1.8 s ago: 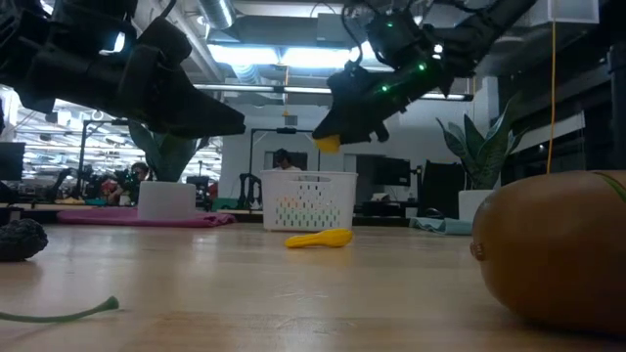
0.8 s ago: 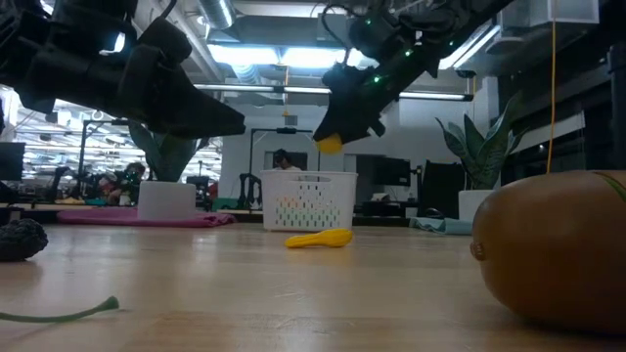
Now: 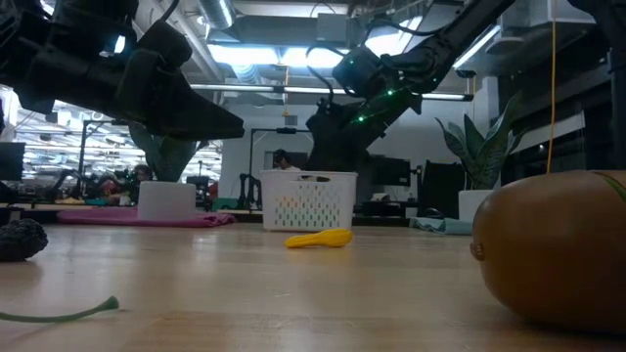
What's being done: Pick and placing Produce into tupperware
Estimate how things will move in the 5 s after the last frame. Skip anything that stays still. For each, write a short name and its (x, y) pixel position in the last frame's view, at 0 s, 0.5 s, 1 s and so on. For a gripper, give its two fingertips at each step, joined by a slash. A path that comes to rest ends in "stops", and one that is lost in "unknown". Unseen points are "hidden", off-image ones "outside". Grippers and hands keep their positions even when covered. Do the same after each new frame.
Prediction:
robot's left gripper: (244, 132)/(242, 126) (244, 132)/(241, 125) (232, 108)/(215, 95) (202, 58)/(159, 28) (180, 88)/(119, 59) (83, 41)/outside outside outside outside outside outside
robot's right gripper: (304, 178)/(319, 182) (303, 165)/(318, 171) (344, 135)/(352, 144) (429, 79)/(411, 96) (440, 72)/(418, 93) stops

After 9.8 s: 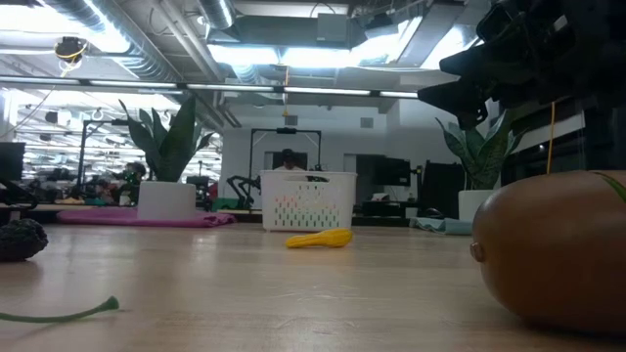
orange fruit: hidden hidden hidden hidden hidden hidden hidden hidden (77, 12) (156, 39) (166, 41)
robot's left gripper: outside outside outside outside outside outside outside outside (115, 26)/(98, 3) (174, 55)/(185, 51) (170, 54)/(181, 48)

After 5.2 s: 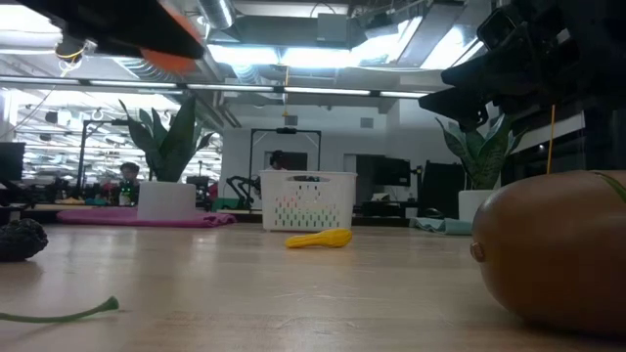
orange fruit: (170, 41) (205, 69) (260, 89) (294, 98) (304, 100) (306, 102) (305, 103) (303, 108) (301, 113) (303, 129) (310, 158)
robot's left gripper: (184, 58)/(200, 54) (208, 82)/(230, 85) (269, 96)/(288, 100) (297, 100)/(315, 98) (312, 107)/(327, 104) (312, 109)/(326, 105) (312, 108)/(326, 104) (318, 120)/(331, 117) (304, 130)/(312, 128) (306, 141)/(314, 140) (318, 170)/(325, 169)
robot's right gripper: (443, 82)/(421, 104) (443, 82)/(421, 104) (443, 82)/(421, 104) (444, 87)/(422, 109) (444, 87)/(422, 108) (442, 88)/(421, 109) (436, 93)/(418, 111) (436, 94)/(419, 113) (437, 95)/(419, 114) (438, 99)/(420, 116) (440, 107)/(421, 123)

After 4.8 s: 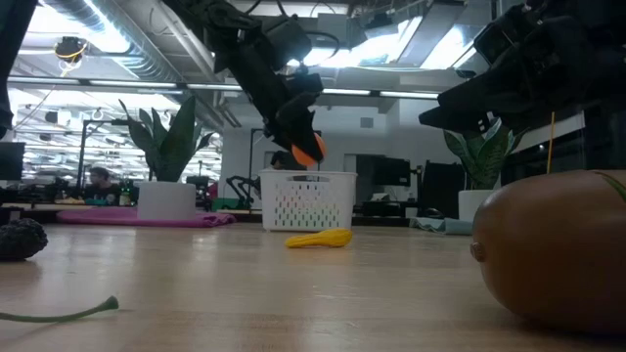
orange fruit: (308, 149) (313, 173) (326, 199) stops
robot's left gripper: (312, 160)/(320, 159) (319, 179)/(326, 180) (323, 164)/(329, 163) (301, 109)/(301, 101) (221, 59)/(208, 41) (192, 54)/(163, 33) (141, 82)/(94, 48) (119, 130)/(70, 104) (67, 184)/outside (70, 184)/outside (71, 200)/(1, 203)

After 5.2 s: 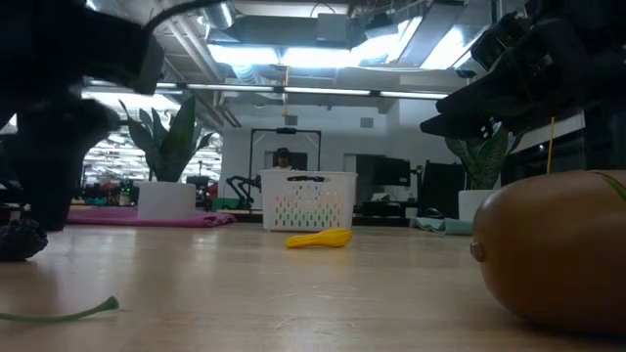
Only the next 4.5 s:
blackberry: (19, 240) (19, 240) (19, 240) (19, 240) (17, 240) (38, 178) (113, 106) (214, 54) (239, 91) (258, 120)
robot's left gripper: (54, 232)/outside (47, 250)/outside (36, 258)/outside (41, 258)/(21, 265) (21, 262)/outside (24, 208)/(2, 210) (117, 93)/(102, 86) (229, 53)/(215, 39) (238, 99)/(230, 91) (274, 127)/(276, 124)
robot's right gripper: (438, 112)/(422, 130) (437, 111)/(422, 131) (437, 111)/(423, 131) (437, 111)/(423, 131) (437, 111)/(423, 131) (442, 127)/(427, 145) stops

